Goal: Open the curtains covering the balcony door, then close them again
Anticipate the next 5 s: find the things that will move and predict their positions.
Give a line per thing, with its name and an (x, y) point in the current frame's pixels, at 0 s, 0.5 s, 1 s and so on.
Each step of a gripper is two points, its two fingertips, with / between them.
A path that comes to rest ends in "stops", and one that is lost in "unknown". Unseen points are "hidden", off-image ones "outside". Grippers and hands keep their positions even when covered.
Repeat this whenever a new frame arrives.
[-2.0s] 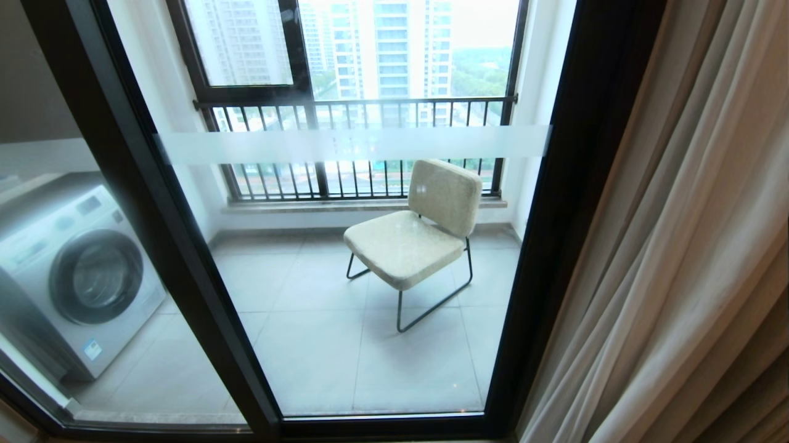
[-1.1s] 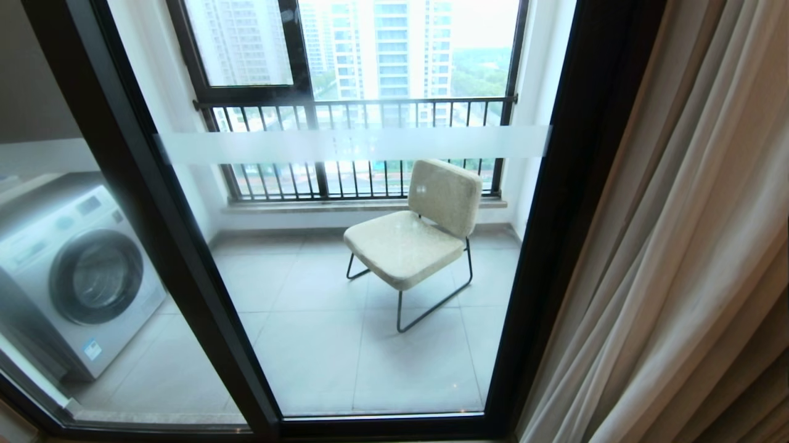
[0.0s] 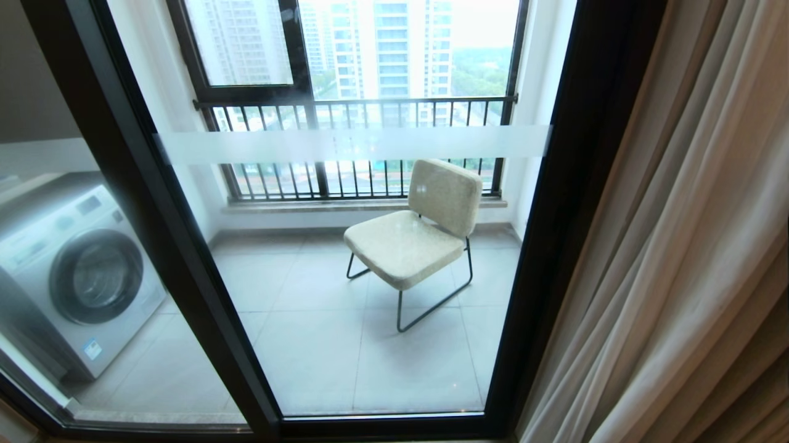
right gripper: outside outside (742, 103)/(786, 80) (738, 102)/(780, 78) (739, 97)/(769, 77) (723, 89)/(745, 76) (707, 91)/(721, 83) (711, 96)/(717, 93) stops

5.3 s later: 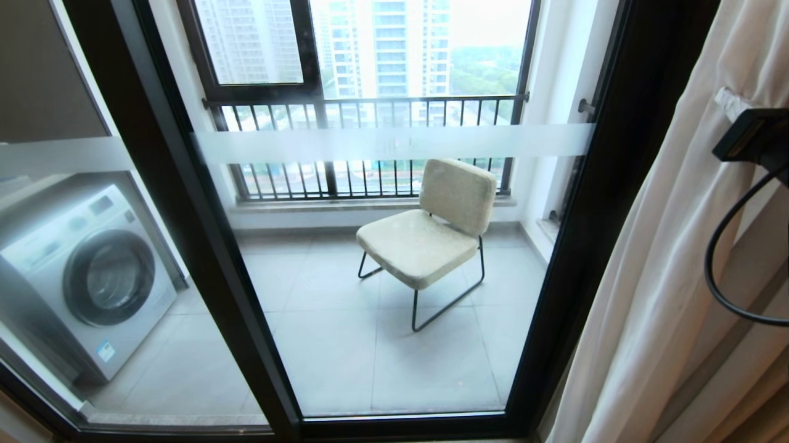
white sheer curtain: (694, 246) (690, 247) (686, 248) (682, 248) (675, 248) (670, 247) stops
right gripper: (718, 95)/(724, 91) (713, 94)/(719, 89) (696, 93)/(702, 88) (670, 92)/(676, 88) (643, 91)/(649, 86) (631, 90)/(637, 85) stops

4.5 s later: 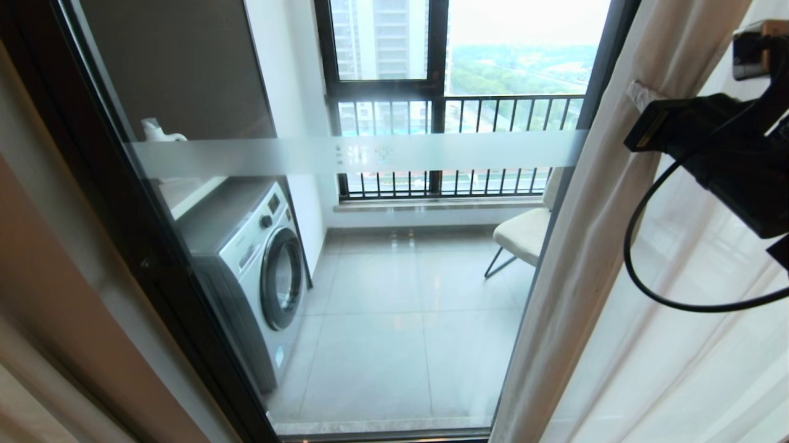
white sheer curtain: (668, 246) (667, 247) (664, 248) (663, 247) (652, 237) (626, 229) (624, 236) (652, 249) (674, 250) (689, 255) (699, 260)
right gripper: (629, 89)/(635, 84) (625, 89)/(631, 84) (627, 90)/(633, 85) (622, 89)/(628, 84) (560, 79)/(566, 74) (500, 89)/(506, 84) (515, 92)/(521, 87) (597, 57)/(612, 47) (634, 39)/(665, 27) (648, 43)/(689, 27) (652, 58)/(706, 38)

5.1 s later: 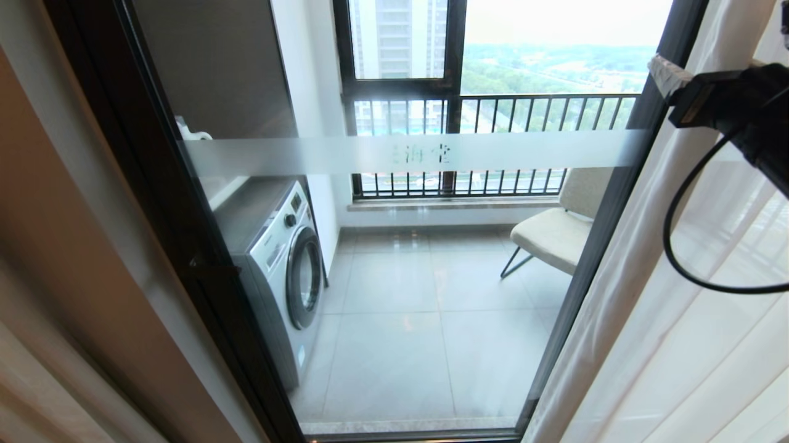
right gripper: (652, 60)/(708, 39) (706, 115)/(748, 95) (759, 170)/(788, 150) outside outside outside outside outside outside outside outside

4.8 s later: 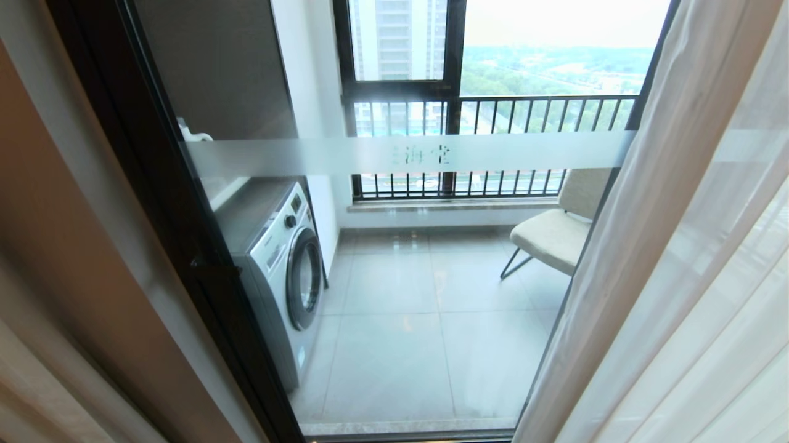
white sheer curtain: (693, 257) (694, 257) (695, 257) (699, 261) (708, 272) (715, 281) stops

